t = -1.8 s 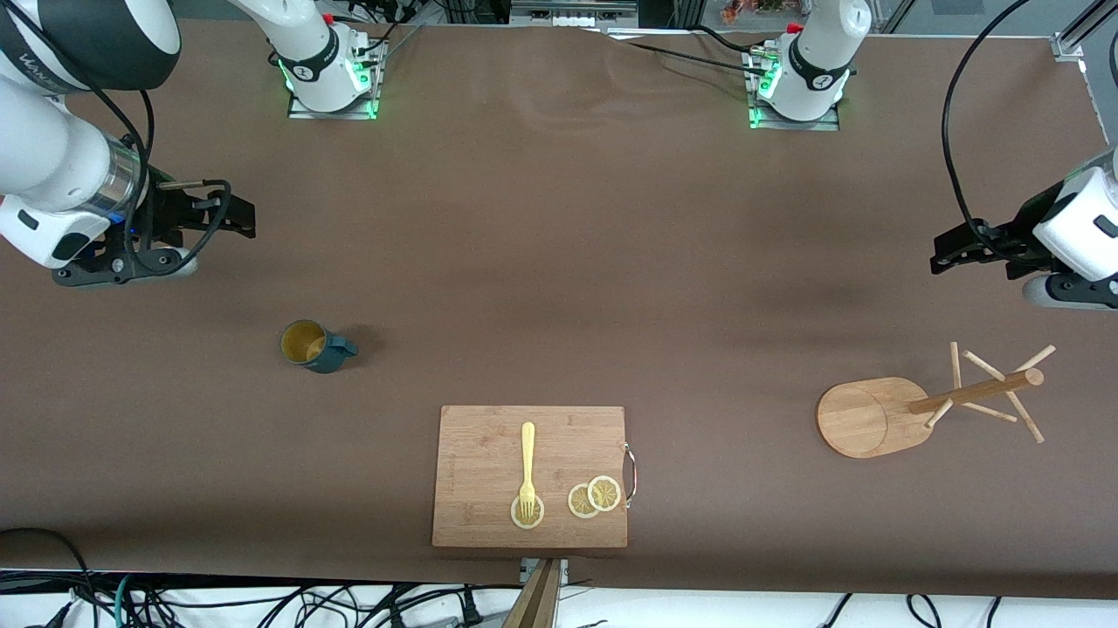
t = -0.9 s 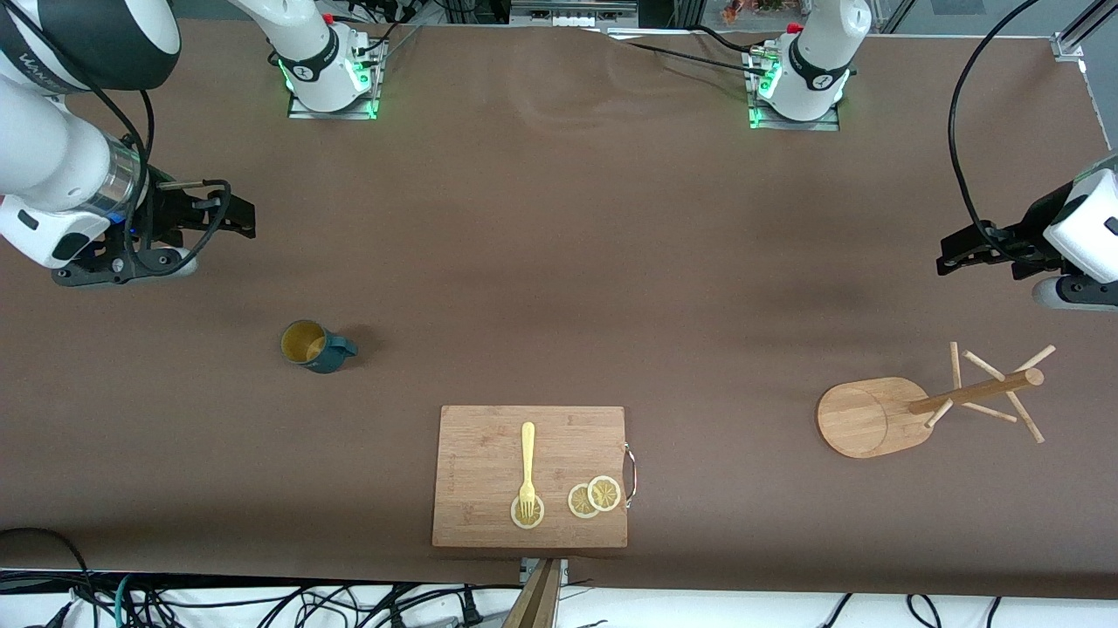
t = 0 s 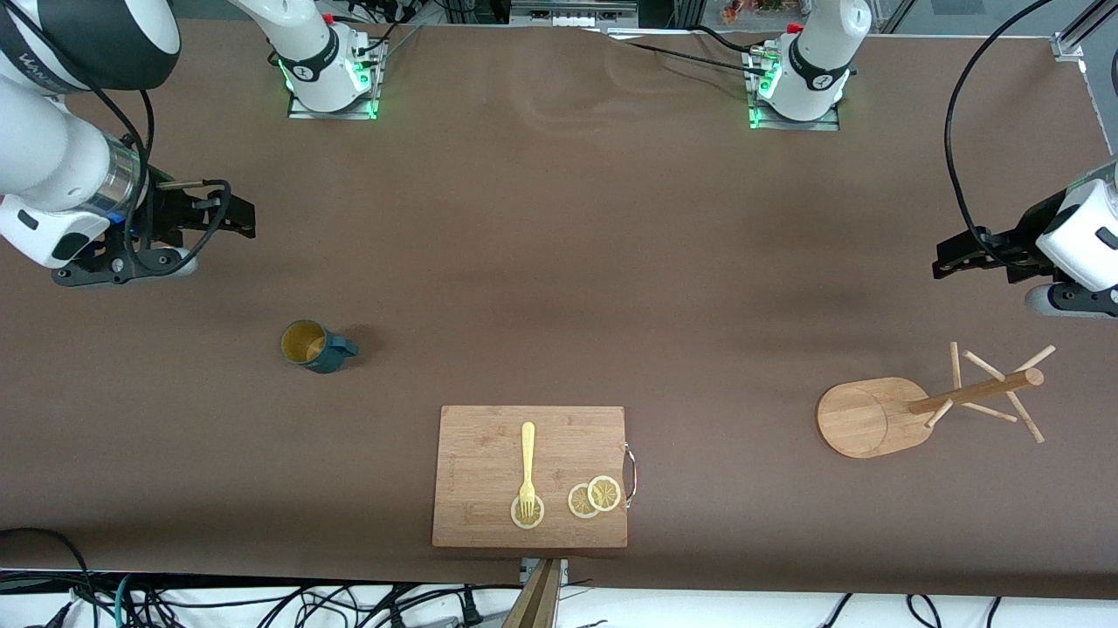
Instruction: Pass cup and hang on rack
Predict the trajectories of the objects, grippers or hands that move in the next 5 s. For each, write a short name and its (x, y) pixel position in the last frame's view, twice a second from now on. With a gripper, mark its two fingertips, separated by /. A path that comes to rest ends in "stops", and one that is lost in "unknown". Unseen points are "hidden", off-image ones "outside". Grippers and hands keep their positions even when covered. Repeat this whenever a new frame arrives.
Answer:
robot's right gripper: (183, 239)/(249, 231) (182, 239)/(248, 230) (182, 238)/(248, 230) (185, 244)/(251, 235) (190, 274)/(251, 267) (225, 303)/(278, 296) (225, 329)/(276, 322) (238, 339)/(286, 334) (255, 343)/(295, 339) (270, 343)/(298, 339) (280, 342)/(294, 341)

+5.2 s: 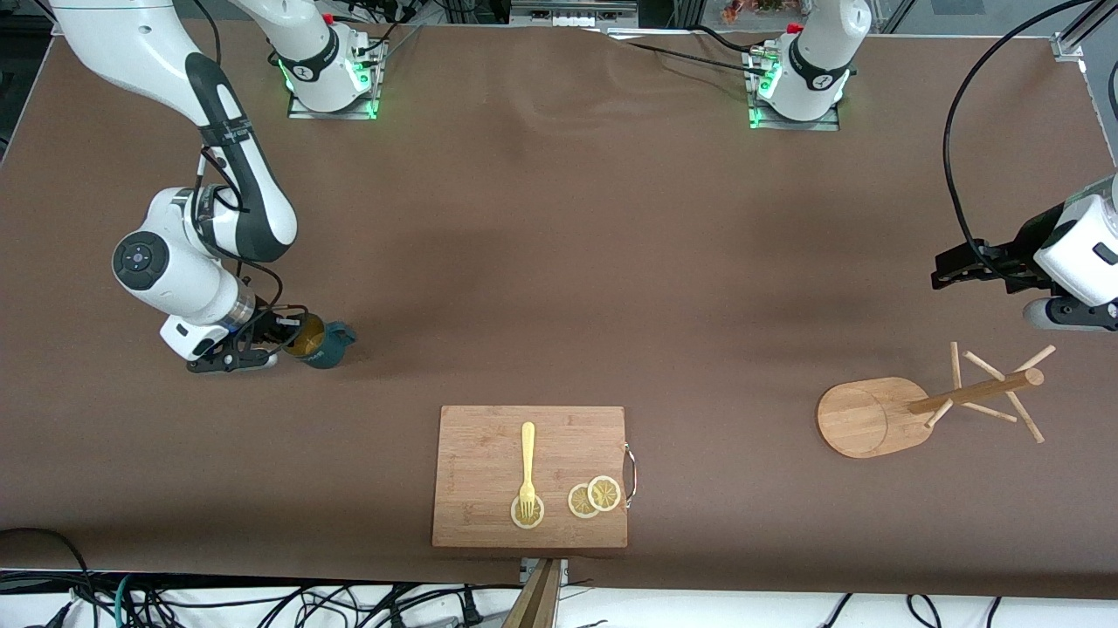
teal mug with yellow interior: (318, 342) (341, 341) (435, 312) (507, 288) (565, 267) (623, 246) (631, 252) stops
robot's left gripper: (935, 281)/(1003, 285) (941, 285)/(1008, 287) (942, 285)/(1009, 287) (949, 285)/(1015, 286) (935, 285)/(1000, 287) (912, 278)/(973, 296) (890, 268)/(934, 309) (865, 262)/(889, 314) (835, 261)/(842, 315) (774, 255)/(777, 306) (723, 237)/(725, 285)
robot's right gripper: (285, 342)/(289, 341) (309, 342)/(312, 341) (391, 317)/(393, 317) (494, 280)/(496, 281) (593, 242)/(595, 242) (604, 237)/(607, 237) (613, 245)/(615, 246) (612, 249)/(616, 250) (602, 248)/(632, 253) (549, 250)/(602, 262) (401, 277)/(461, 291)

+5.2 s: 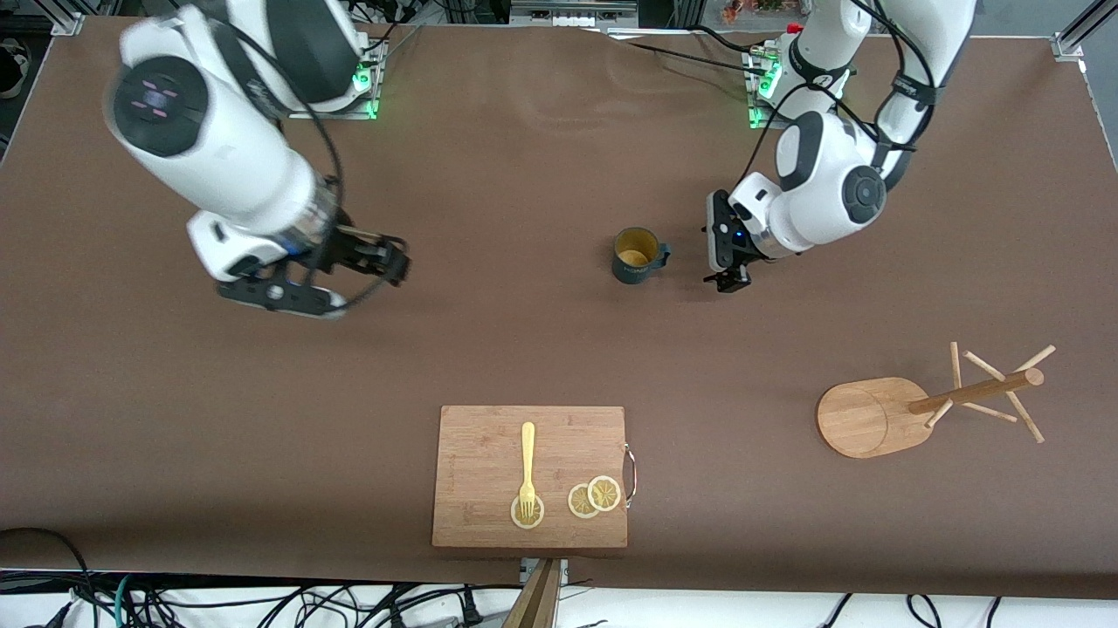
teal mug with yellow interior: (638, 256) (638, 256) (638, 256) (638, 256) (638, 256) (638, 256) (638, 256) (637, 256) (638, 262) (668, 291) (734, 311)
robot's left gripper: (705, 233)/(707, 279) (680, 230)/(685, 273) (678, 234)/(683, 276) (670, 233)/(677, 274) (655, 226)/(663, 268) (659, 231)/(667, 272) (655, 234)/(664, 275) (652, 242)/(657, 271) (652, 255)/(654, 265) (663, 276)/(668, 285) (728, 282)/(732, 290)
robot's right gripper: (334, 267)/(395, 279) (187, 204)/(253, 209) (136, 192)/(203, 195) (131, 196)/(200, 199) (128, 199)/(197, 201) (125, 204)/(193, 208) (130, 205)/(199, 208) (131, 206)/(198, 210) (123, 215)/(190, 221) stops

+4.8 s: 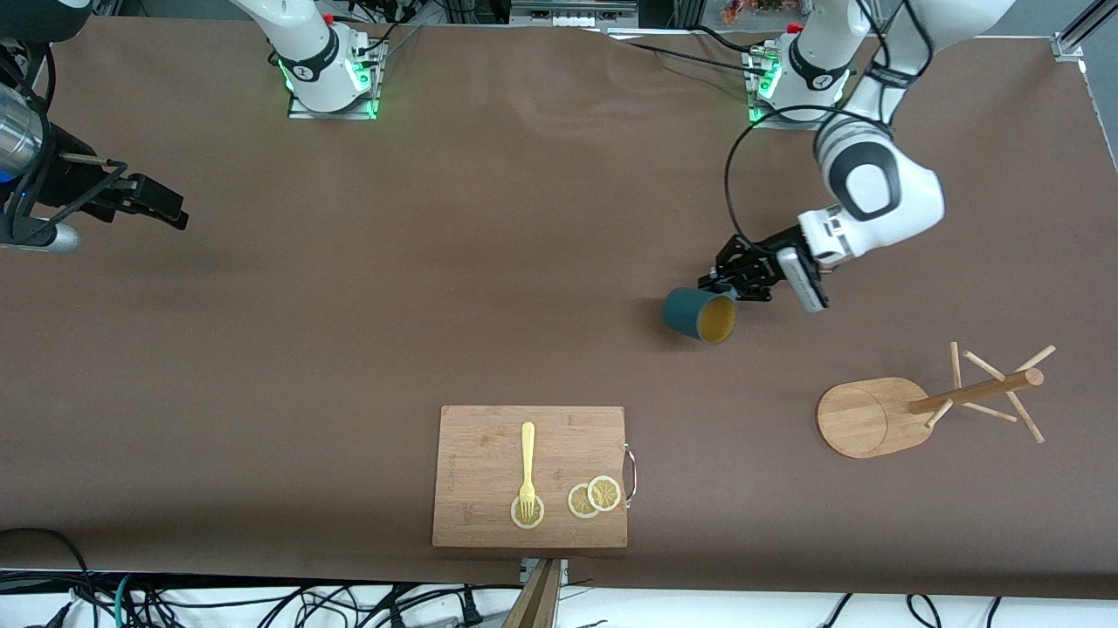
teal mug with yellow interior: (701, 314) (785, 307) (862, 305) (915, 322) (941, 344) (948, 353) (953, 359) stops
robot's left gripper: (696, 285)/(701, 293) (796, 274)/(798, 281) (856, 261)/(853, 265) (911, 279)/(903, 282) (935, 303)/(925, 306) (945, 312)/(934, 315) (946, 315)/(934, 318) (952, 320)/(939, 323) (982, 306)/(936, 320) (988, 264)/(946, 285) (1021, 234)/(986, 256)

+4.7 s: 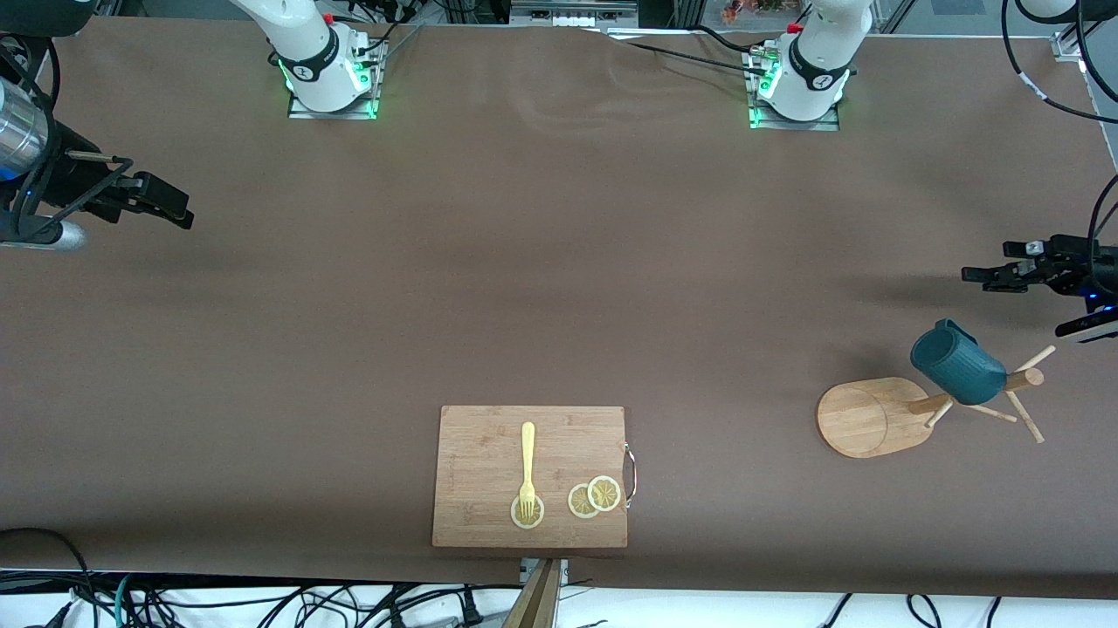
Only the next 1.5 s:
robot's left gripper: (1002, 249)/(963, 272) (1029, 221)/(1005, 245) (976, 222)/(995, 248) (943, 254)/(1002, 279)

